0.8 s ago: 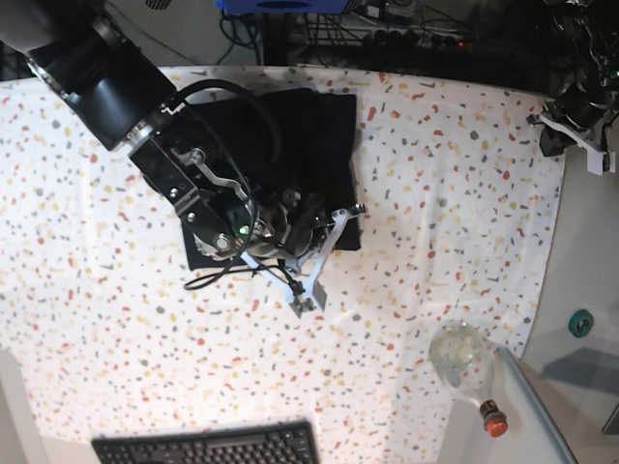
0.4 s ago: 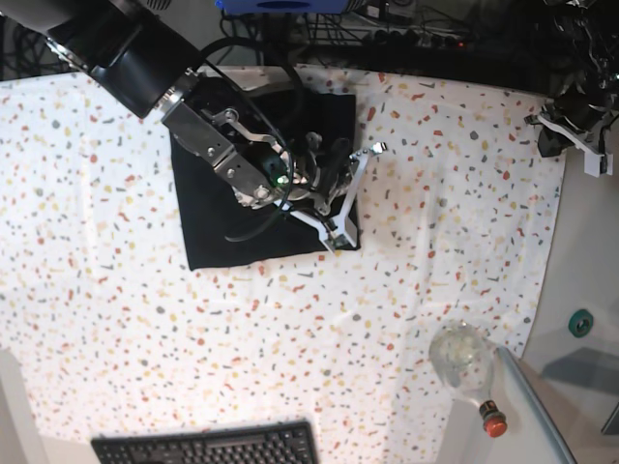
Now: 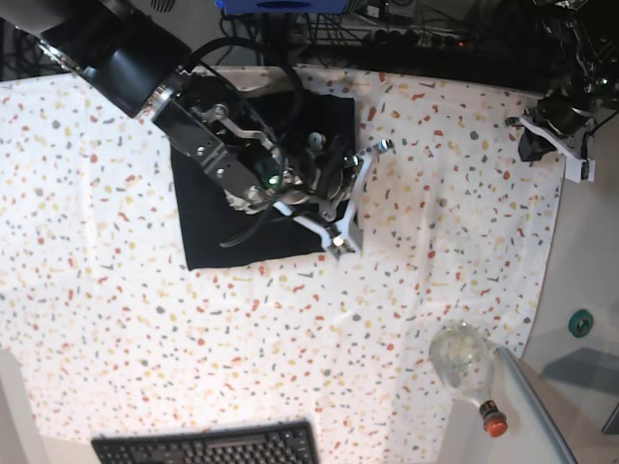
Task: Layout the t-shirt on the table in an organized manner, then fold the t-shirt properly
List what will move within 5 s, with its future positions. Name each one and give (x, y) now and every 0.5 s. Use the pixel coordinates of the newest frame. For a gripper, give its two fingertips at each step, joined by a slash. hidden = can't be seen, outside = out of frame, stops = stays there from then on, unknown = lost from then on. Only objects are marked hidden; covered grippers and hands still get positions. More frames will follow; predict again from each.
black t-shirt: (267, 178) (267, 178) (267, 178) (269, 182) (281, 208) (235, 200) (216, 205) (215, 210) stops
robot's left gripper: (522, 157)/(522, 157) (459, 178)/(427, 178) (356, 183)/(326, 180) (332, 184)/(330, 184) (342, 233)/(341, 231) (250, 256)/(250, 254) (225, 276)/(225, 273) (215, 272)/(216, 261) (191, 302)/(193, 269) (270, 335)/(270, 335) (497, 189)/(497, 189)
robot's right gripper: (355, 194)/(355, 194) (227, 241)/(227, 241) (185, 244)/(185, 244) (105, 255)/(105, 255) (77, 237)/(77, 237) (78, 200)/(78, 200) (90, 178)/(90, 178) (121, 172)/(121, 172) (122, 172)/(121, 172) (102, 165)/(102, 165) (96, 259)/(95, 259)

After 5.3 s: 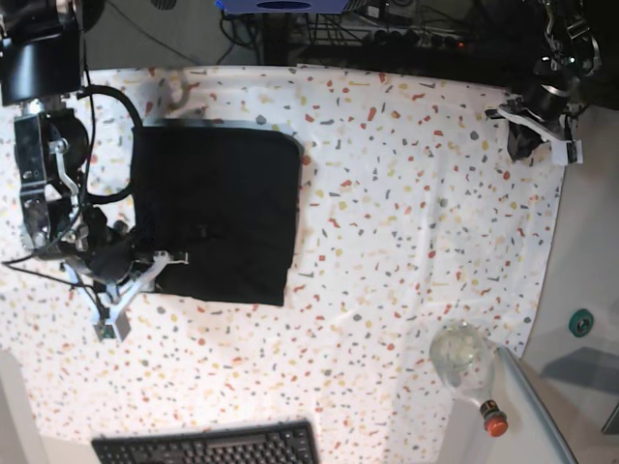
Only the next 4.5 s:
robot's left gripper: (518, 158)/(518, 158) (525, 154)/(525, 154) (525, 155)/(525, 155) (525, 155)/(525, 155) (491, 157)/(491, 157) (287, 183)/(287, 183) (298, 166)/(297, 166) (373, 163)/(372, 163) (408, 11)/(408, 11) outside
robot's right gripper: (160, 289)/(139, 288) (167, 284)/(134, 282) (149, 282)/(147, 281) (139, 283)/(137, 283) (152, 301)/(124, 297) (138, 197)/(137, 197) (142, 168)/(142, 168) (97, 167)/(97, 167) (80, 7)/(80, 7) outside

